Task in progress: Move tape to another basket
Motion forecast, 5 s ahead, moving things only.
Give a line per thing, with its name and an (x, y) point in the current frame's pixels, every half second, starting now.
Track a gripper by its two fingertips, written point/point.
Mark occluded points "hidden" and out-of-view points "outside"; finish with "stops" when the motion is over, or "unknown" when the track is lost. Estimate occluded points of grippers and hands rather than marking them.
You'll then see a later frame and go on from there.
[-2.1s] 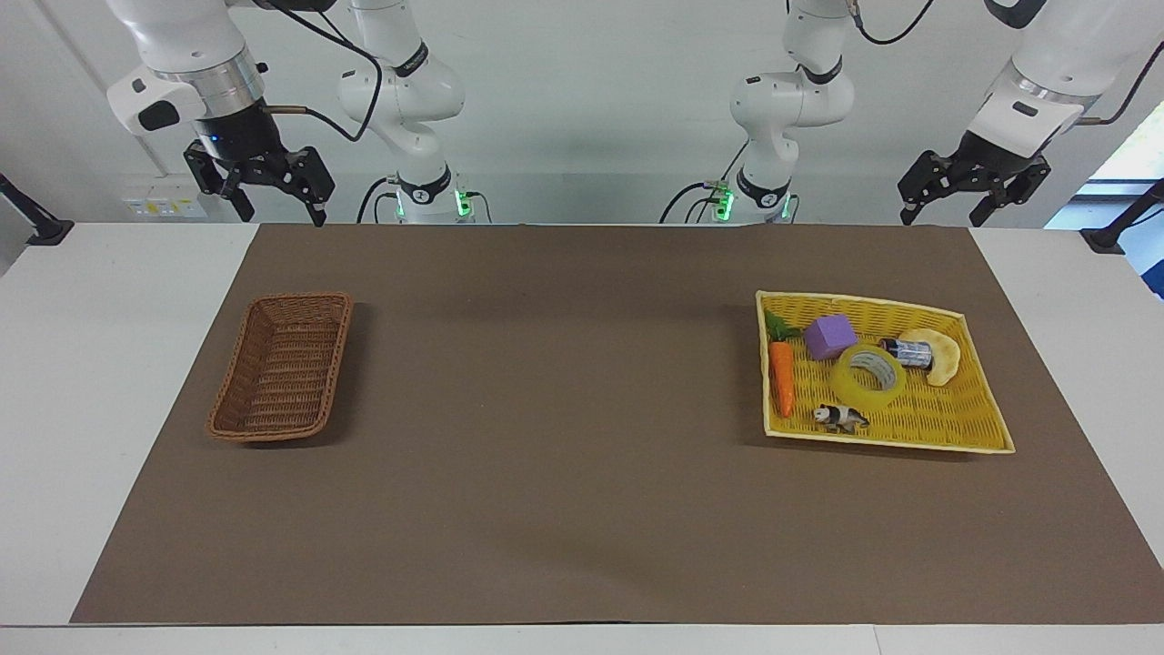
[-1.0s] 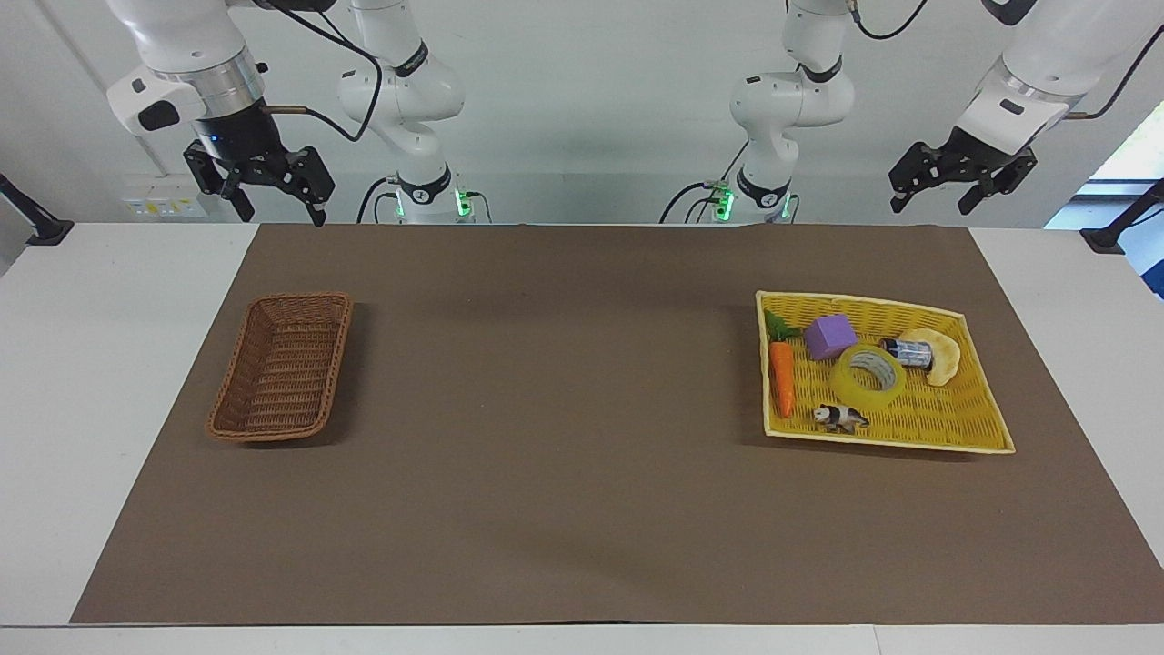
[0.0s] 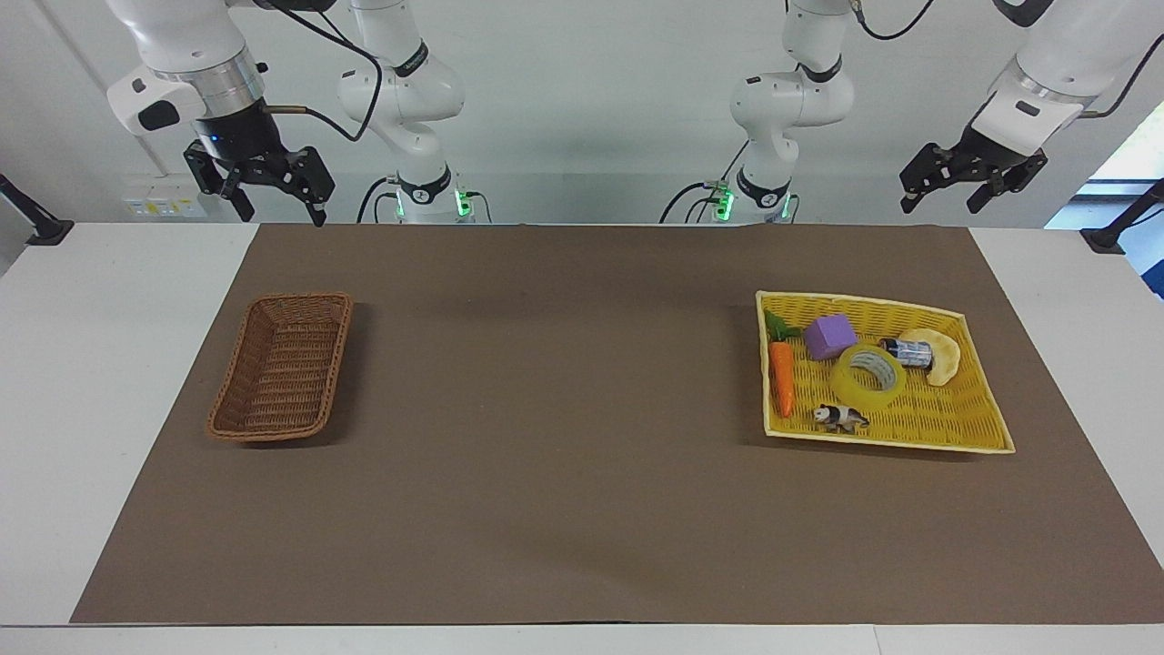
yellow tape roll: (868, 377) (868, 377) (868, 377) (868, 377) (868, 377) (868, 377) (869, 377) (874, 377) (863, 372) (803, 350) (721, 320)
robot's left gripper: (909, 208)/(971, 207) (912, 212)/(973, 211) (935, 279)/(994, 276) (926, 347)/(982, 344) (909, 376)/(963, 379) (889, 385)/(940, 388) (876, 386)/(921, 389) (890, 390)/(902, 391) (899, 381)/(911, 381) (836, 351)/(848, 349) (735, 323)/(746, 319)

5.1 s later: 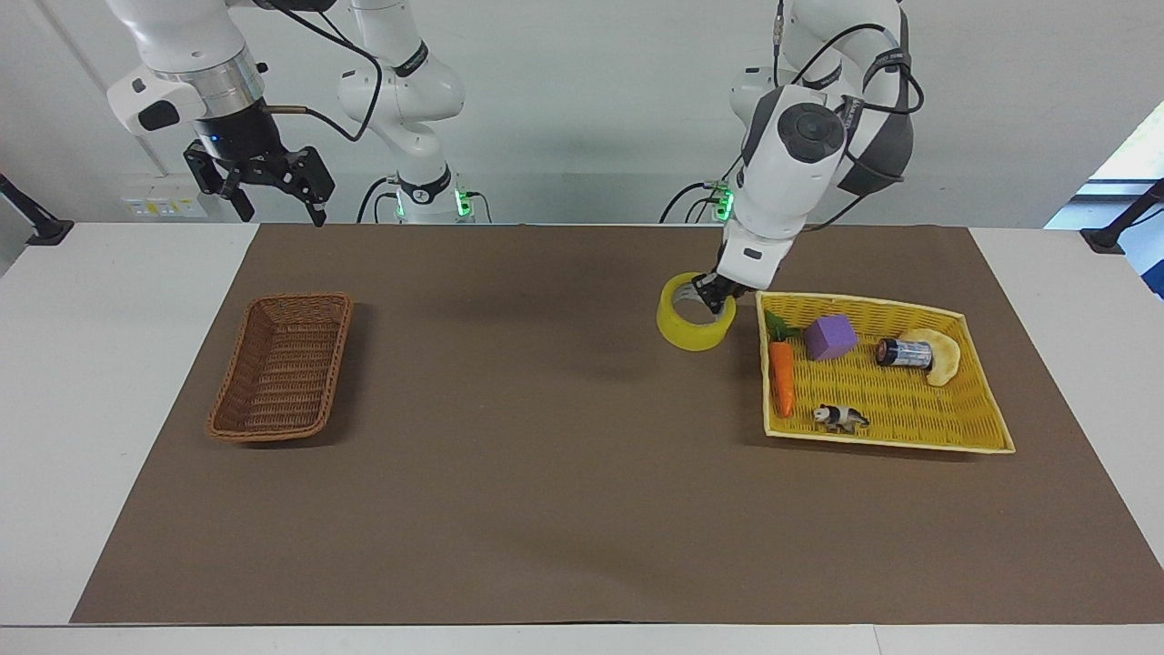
yellow tape roll: (695, 311) (626, 278) (623, 278) (621, 278) (617, 278) (605, 276) (592, 273) (587, 272) (585, 269) (583, 264) (564, 262)
robot's left gripper: (712, 311)/(723, 307) (646, 281)/(658, 278) (642, 279)/(654, 276) (640, 280)/(652, 277) (640, 280)/(651, 277) (620, 275)/(632, 273) (614, 272)/(625, 270) (605, 271)/(617, 268) (603, 270)/(615, 268) (602, 262)/(637, 255) (644, 247)/(694, 238)
robot's right gripper: (252, 216)/(319, 221) (283, 214)/(349, 214) (380, 233)/(440, 221) (461, 253)/(515, 234) (508, 261)/(558, 240) (538, 277)/(586, 257) (535, 279)/(583, 261) (533, 285)/(579, 260) (549, 278)/(575, 265) (553, 281)/(568, 274) (551, 282)/(565, 276)

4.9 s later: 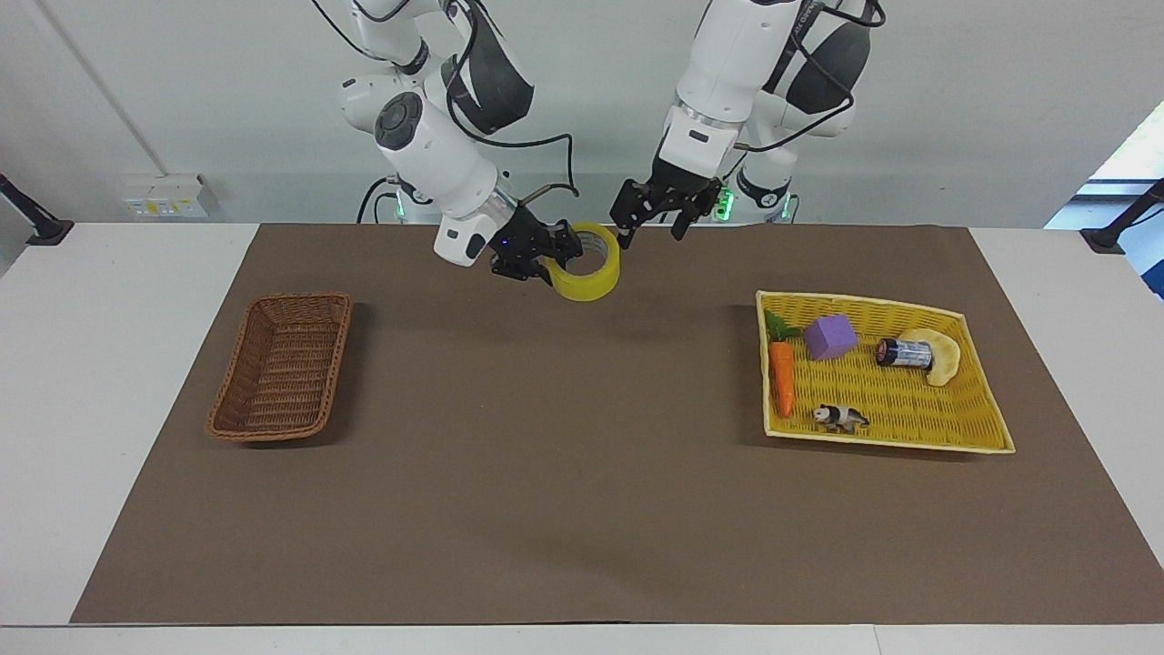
yellow tape roll: (582, 260) (520, 266) (344, 271) (262, 326) (276, 353) (284, 364) (284, 368) stops
robot's left gripper: (624, 246)/(673, 238) (728, 263)/(778, 255) (835, 275)/(889, 273) (866, 247)/(927, 249) (876, 241)/(937, 242) (892, 215)/(955, 216) stops
robot's right gripper: (554, 281)/(567, 274) (492, 284)/(505, 278) (317, 284)/(332, 280) (233, 332)/(248, 329) (247, 364)/(262, 361) (257, 373)/(271, 371) (247, 374)/(280, 368) (227, 365)/(280, 355) (288, 315)/(345, 317) (276, 231)/(340, 237) (255, 214)/(322, 216)

